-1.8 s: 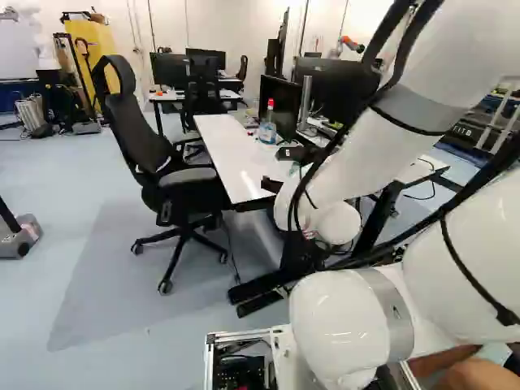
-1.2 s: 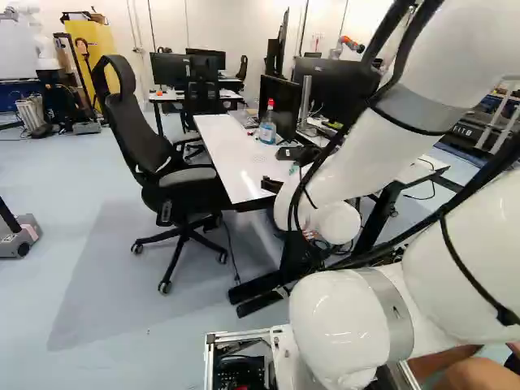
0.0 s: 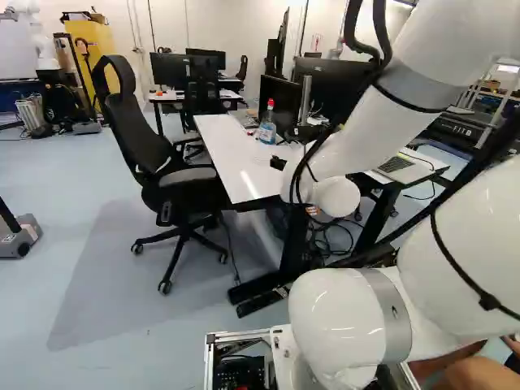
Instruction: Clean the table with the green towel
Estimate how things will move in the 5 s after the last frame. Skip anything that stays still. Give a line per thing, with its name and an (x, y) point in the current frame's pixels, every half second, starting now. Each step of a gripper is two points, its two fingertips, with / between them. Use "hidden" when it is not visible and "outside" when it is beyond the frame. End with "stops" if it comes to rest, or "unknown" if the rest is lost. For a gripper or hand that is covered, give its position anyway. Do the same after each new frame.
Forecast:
robot's right gripper: (276, 158)/(311, 160) (285, 150)/(319, 153) (295, 147)/(328, 150) (302, 144)/(334, 148) (305, 144)/(336, 148) (304, 145)/(333, 149) (302, 149)/(331, 152) (302, 153)/(330, 157) (301, 156)/(330, 160) (300, 160)/(329, 163) (300, 164)/(329, 168)

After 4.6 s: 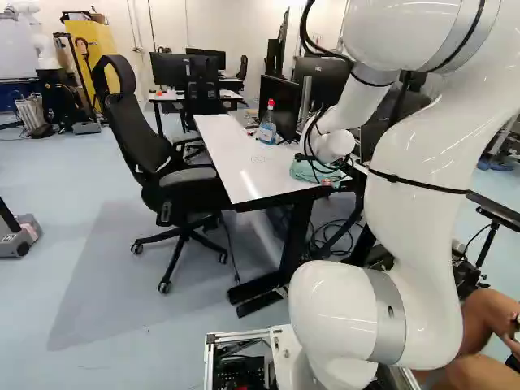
green towel: (315, 172) (315, 172) (315, 172) (315, 172) (315, 172) (314, 171) (314, 171) (313, 169) (312, 166) (309, 161) (303, 159)
robot's right gripper: (300, 161)/(328, 164) (300, 164)/(329, 168) (300, 164)/(329, 169) (300, 166)/(329, 170) (300, 166)/(329, 170) (306, 168)/(321, 170) (313, 169)/(314, 169) (313, 167)/(315, 168) (313, 159)/(315, 159) (310, 151)/(312, 151) (303, 149)/(304, 149)

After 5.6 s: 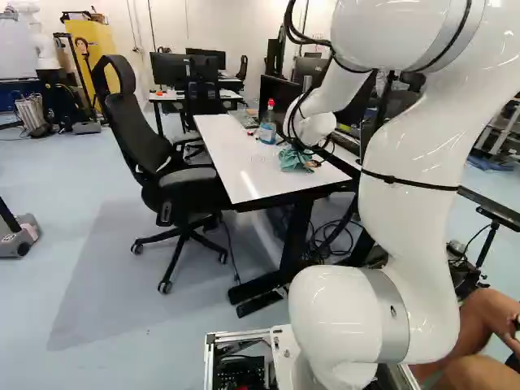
green towel: (296, 159) (289, 158) (280, 154) (278, 153) (276, 152) (276, 154) (277, 156) stops
robot's right gripper: (295, 150)/(297, 150) (288, 148)/(290, 148) (280, 145)/(282, 145) (275, 143)/(276, 143) (275, 144)/(276, 144) (275, 147)/(276, 147) (275, 150)/(276, 151) (275, 154)/(276, 154) stops

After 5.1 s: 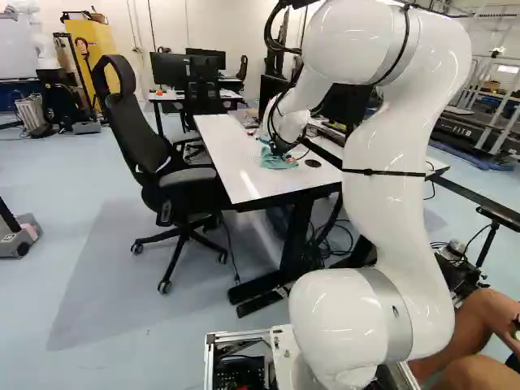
green towel: (279, 158) (276, 157) (267, 157) (263, 159) (265, 160) (271, 159) (275, 158) (271, 154) (263, 153) (257, 155) (255, 159)
robot's right gripper: (275, 157)/(276, 157) (272, 155)/(273, 155) (263, 154)/(264, 154) (257, 156)/(258, 156) (263, 158)/(265, 158) (273, 157)/(274, 157) (276, 154)/(278, 154) (269, 150)/(271, 150) (260, 149)/(261, 149) (251, 150)/(253, 150) (251, 155)/(252, 154)

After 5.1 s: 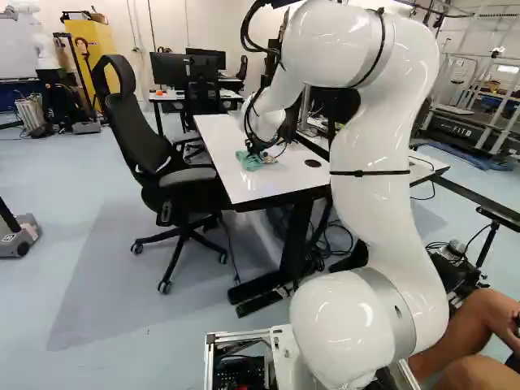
green towel: (255, 160) (260, 162) (263, 162) (265, 162) (266, 165) (268, 169) (269, 173) (270, 174) (272, 169) (275, 163) (277, 156)
robot's right gripper: (251, 155)/(253, 155) (260, 159)/(261, 158) (263, 158)/(265, 158) (265, 155)/(266, 155) (267, 153)/(268, 153) (269, 157)/(271, 157) (270, 162)/(272, 162) (270, 161)/(272, 161) (272, 156)/(274, 156) (277, 151)/(278, 151) (279, 144)/(281, 144)

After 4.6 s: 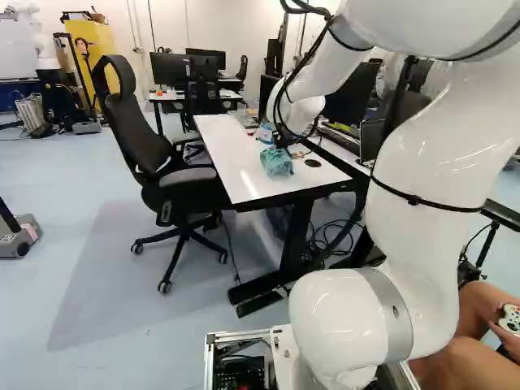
robot's right gripper: (278, 149)/(280, 149) (278, 144)/(280, 144) (276, 141)/(278, 141) (275, 144)/(277, 145) (274, 151)/(276, 151) (274, 153)/(276, 153) (274, 156)/(276, 156) (274, 158)/(276, 158) (274, 159)/(276, 159) (273, 158)/(275, 158) (264, 156)/(266, 156)

